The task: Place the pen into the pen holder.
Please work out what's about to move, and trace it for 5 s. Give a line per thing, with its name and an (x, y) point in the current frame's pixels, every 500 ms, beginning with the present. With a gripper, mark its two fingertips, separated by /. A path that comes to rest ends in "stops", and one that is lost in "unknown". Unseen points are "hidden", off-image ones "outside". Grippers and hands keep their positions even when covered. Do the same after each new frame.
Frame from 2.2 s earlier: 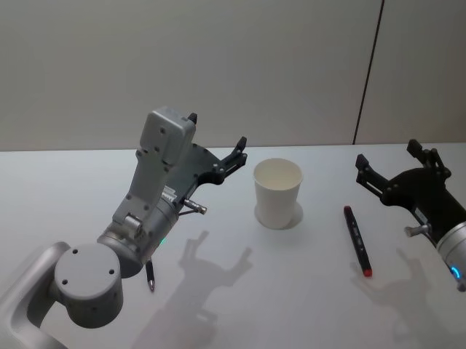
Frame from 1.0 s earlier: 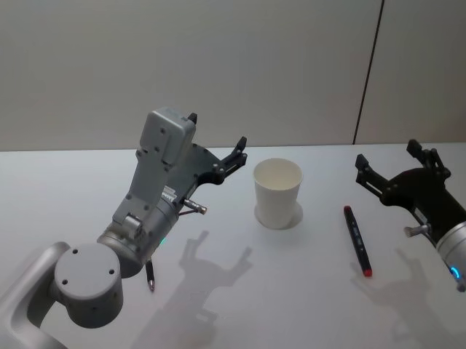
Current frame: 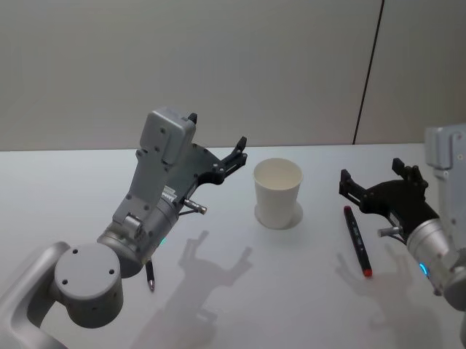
robot's right gripper: (342, 177)/(391, 165) (336, 184)/(384, 174) (335, 192)/(382, 185) (339, 197)/(384, 192) (339, 201)/(384, 196) (338, 200)/(382, 197) (339, 205)/(382, 202) (336, 209)/(378, 207) (330, 213)/(371, 210) (335, 214)/(361, 213) (344, 217)/(352, 217)

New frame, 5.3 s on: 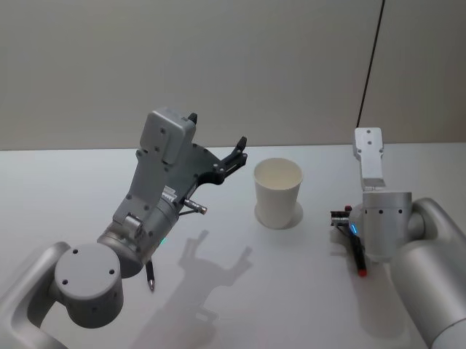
black marker with red ends: (355, 241) (353, 216) (351, 192) (348, 166) (336, 132) (314, 108) (301, 111) (291, 119) (283, 127) (284, 135) (286, 143)
robot's right gripper: (345, 219)/(353, 218) (343, 204)/(350, 204) (341, 172)/(349, 172) (338, 138)/(346, 137) (328, 103)/(336, 102) (303, 76)/(312, 74) (287, 72)/(295, 70) (276, 86)/(284, 84) (272, 98)/(280, 96) (273, 109)/(281, 107) (276, 116)/(284, 114)

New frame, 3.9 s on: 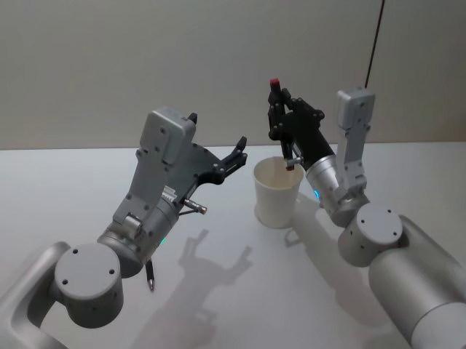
black marker with red ends: (282, 126) (284, 134) (286, 142) (282, 152) (275, 165) (269, 178) (268, 181) (268, 181) (272, 177) stops
robot's right gripper: (272, 96)/(280, 94) (273, 107)/(280, 105) (275, 115)/(283, 113) (277, 118)/(284, 116) (272, 122)/(292, 116) (269, 125)/(307, 115) (285, 122)/(325, 112) (319, 120)/(360, 113) (347, 130)/(390, 123) (370, 149)/(414, 141) (386, 168)/(431, 157)

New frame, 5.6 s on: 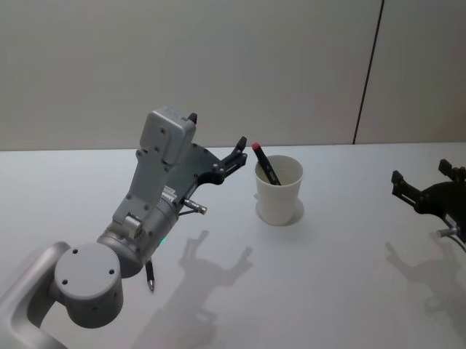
robot's left gripper: (193, 122)/(240, 146) (188, 126)/(235, 147) (168, 143)/(217, 156) (151, 174)/(200, 182) (135, 210)/(183, 216) (128, 238)/(175, 244) (125, 251)/(170, 255) (122, 255)/(166, 258) (123, 259)/(166, 261) (125, 261)/(166, 263) (135, 264)/(158, 265)

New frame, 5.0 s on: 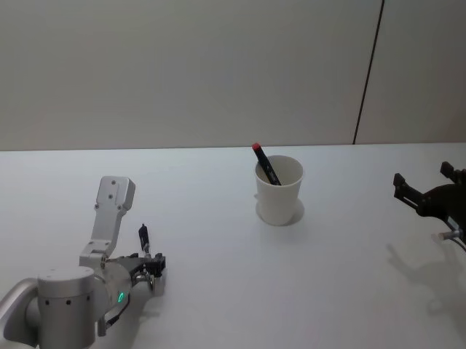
ballpoint pen with black grip: (148, 258) (151, 257) (148, 237) (144, 218) (145, 196) (168, 170) (206, 155) (244, 152) (284, 156) (317, 161) (334, 172)
robot's left gripper: (135, 264)/(158, 265) (145, 269)/(151, 269) (145, 269)/(151, 269) (134, 241)/(141, 242) (134, 213)/(141, 214) (157, 184)/(164, 186) (193, 169)/(200, 173) (230, 165)/(236, 169) (270, 167)/(276, 172) (301, 172)/(307, 178) (320, 180)/(325, 186)

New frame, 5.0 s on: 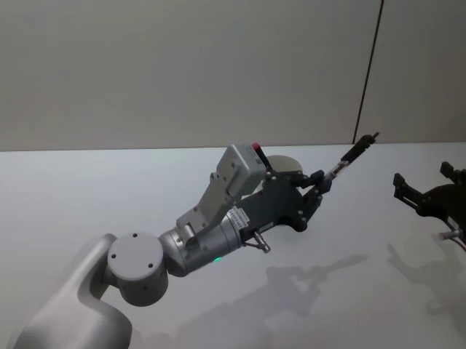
ballpoint pen with black grip: (334, 172) (346, 183) (346, 187) (345, 190) stops
robot's left gripper: (320, 180)/(325, 186) (329, 193)/(334, 199) (330, 199)/(334, 206) stops
robot's right gripper: (395, 180)/(441, 168) (395, 180)/(441, 168) (395, 180)/(441, 168) (396, 180)/(441, 167) (399, 178)/(443, 166) (396, 186)/(434, 176) (391, 195)/(419, 186) (387, 197)/(406, 189) (386, 193)/(401, 188) (375, 186)/(391, 187) (366, 179)/(385, 180)

